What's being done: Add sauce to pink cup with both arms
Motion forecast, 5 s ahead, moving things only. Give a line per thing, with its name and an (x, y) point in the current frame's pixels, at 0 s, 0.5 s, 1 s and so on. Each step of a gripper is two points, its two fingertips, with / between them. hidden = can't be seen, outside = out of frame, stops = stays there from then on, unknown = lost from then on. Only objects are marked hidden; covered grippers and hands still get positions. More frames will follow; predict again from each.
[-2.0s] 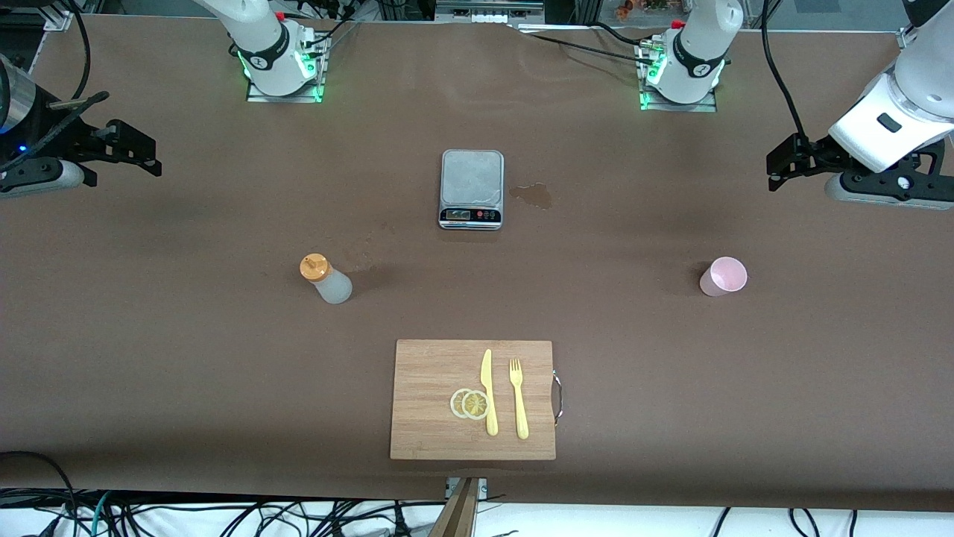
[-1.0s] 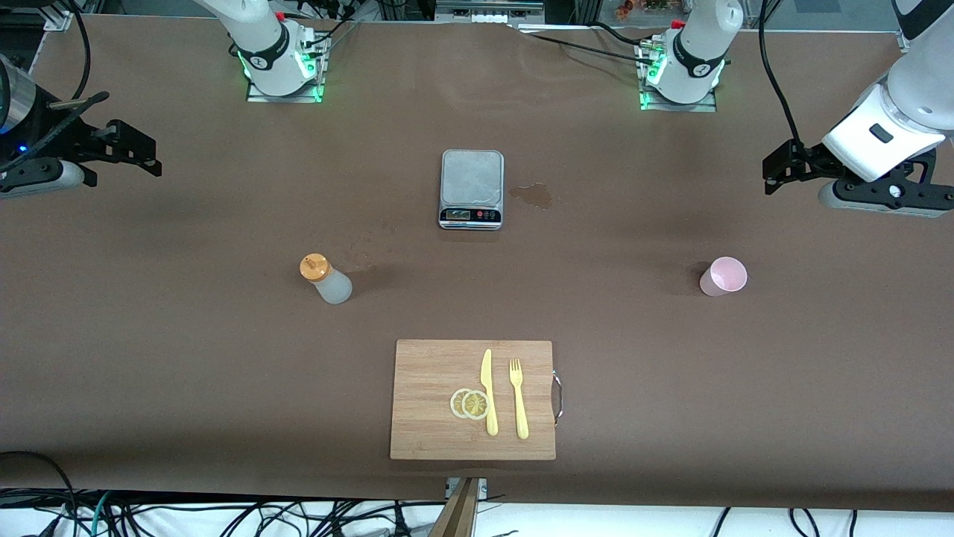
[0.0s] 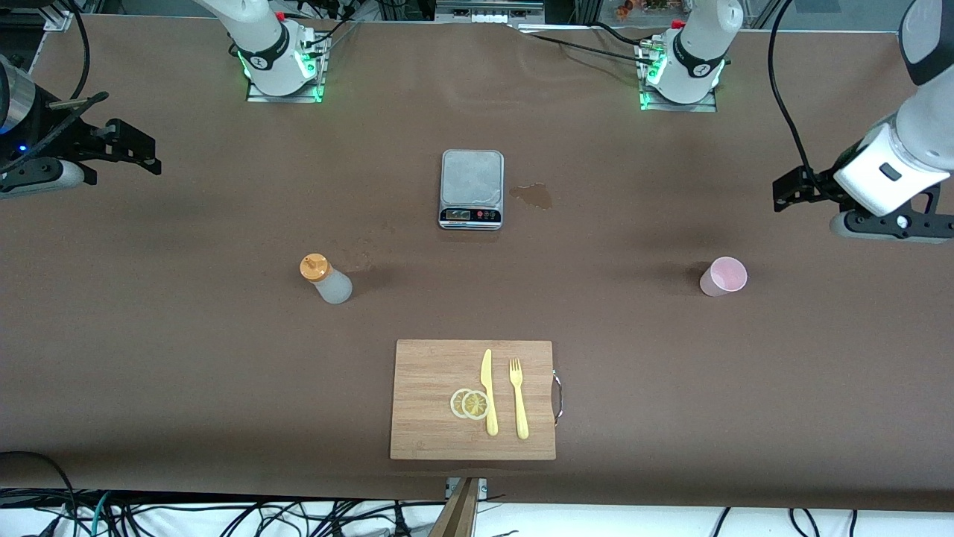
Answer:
pink cup: (723, 277) (723, 277) (723, 277) (723, 277) (719, 279) (715, 280) (657, 263) (545, 216) (487, 182) (477, 180) (475, 180)
robot's left gripper: (778, 205)/(838, 208) (775, 244)/(828, 249) (745, 262)/(789, 267) (733, 269)/(774, 276) (732, 278)/(753, 281) (746, 285)/(748, 285) (681, 271)/(683, 272) (556, 213)/(557, 213) (497, 172)/(499, 172) (489, 176)/(492, 176) (484, 180)/(513, 176)

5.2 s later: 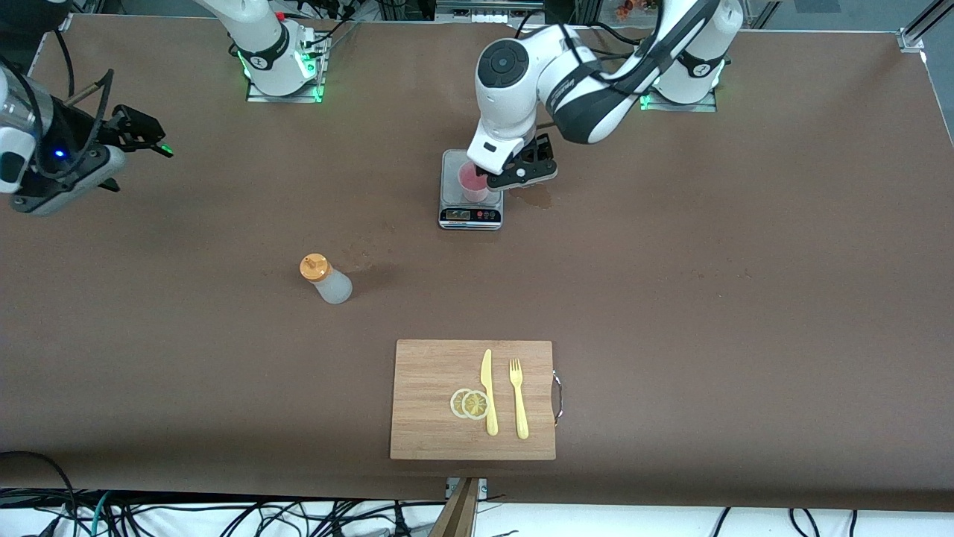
sauce bottle with orange cap: (326, 279) (326, 279) (326, 279) (326, 279) (326, 279) (328, 278) (331, 277) (337, 266) (355, 237) (378, 205) (394, 182)
robot's left gripper: (493, 176)/(533, 166) (528, 203)/(574, 191) (587, 233)/(638, 228) (670, 247)/(724, 256) (770, 214)/(829, 224) (777, 186)/(837, 196) (807, 192)/(869, 200) (794, 202)/(853, 210) stops
robot's right gripper: (116, 184)/(165, 153) (156, 219)/(191, 178) (195, 255)/(209, 209) (242, 282)/(241, 237) (292, 296)/(291, 255) (329, 296)/(327, 256) (348, 292)/(347, 257) (362, 283)/(361, 266) (371, 256)/(370, 238) (379, 217)/(379, 199) (397, 197)/(399, 180)

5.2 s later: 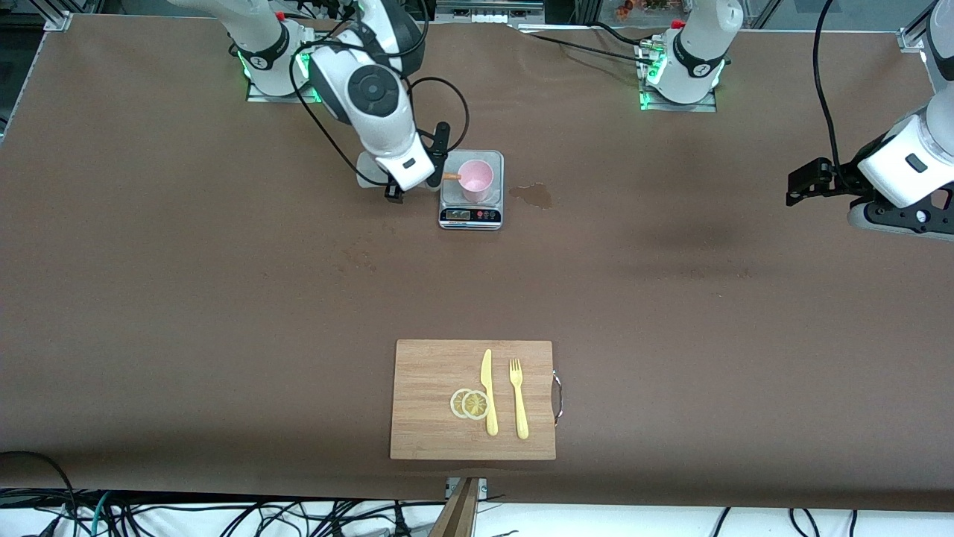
sauce bottle with orange cap: (401, 172) (407, 153) (414, 151) (413, 152) (413, 153) (411, 155) (387, 157) (350, 184) (314, 215) (292, 233) (313, 241)
robot's right gripper: (401, 191)/(405, 174) (405, 173)/(409, 157) (409, 169)/(413, 154) (408, 172)/(412, 157) (407, 168)/(410, 157) (406, 170)/(409, 159) (393, 170)/(397, 157) (354, 196)/(359, 181) (324, 226)/(327, 209) (309, 249)/(307, 234) (344, 254)/(342, 241)

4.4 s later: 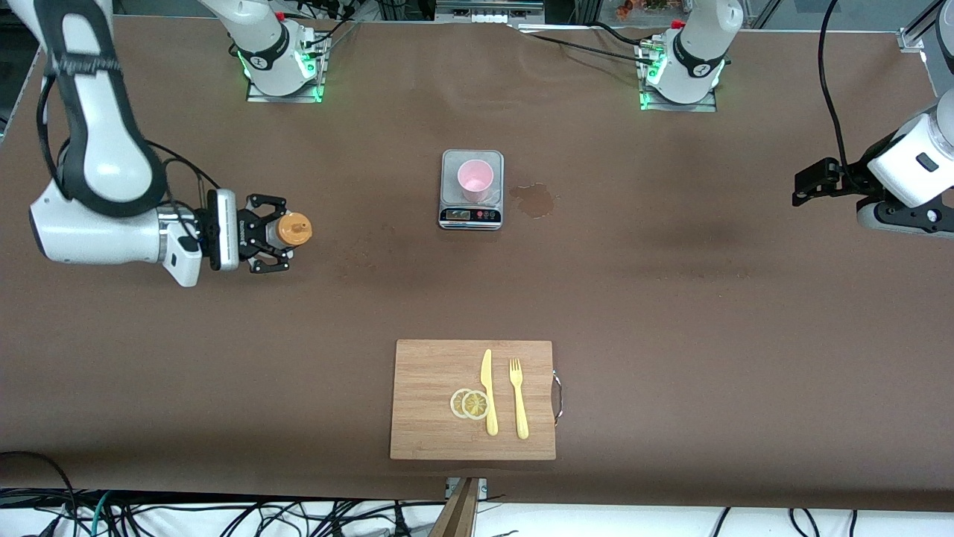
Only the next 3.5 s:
sauce bottle with orange cap: (286, 231) (307, 239) (328, 246) stops
robot's right gripper: (307, 243)/(307, 227) (335, 255)/(332, 242) (347, 258)/(343, 231) (322, 270)/(317, 232) (274, 265)/(267, 224) (203, 239)/(212, 191) (144, 211)/(188, 180) (82, 198)/(144, 177)

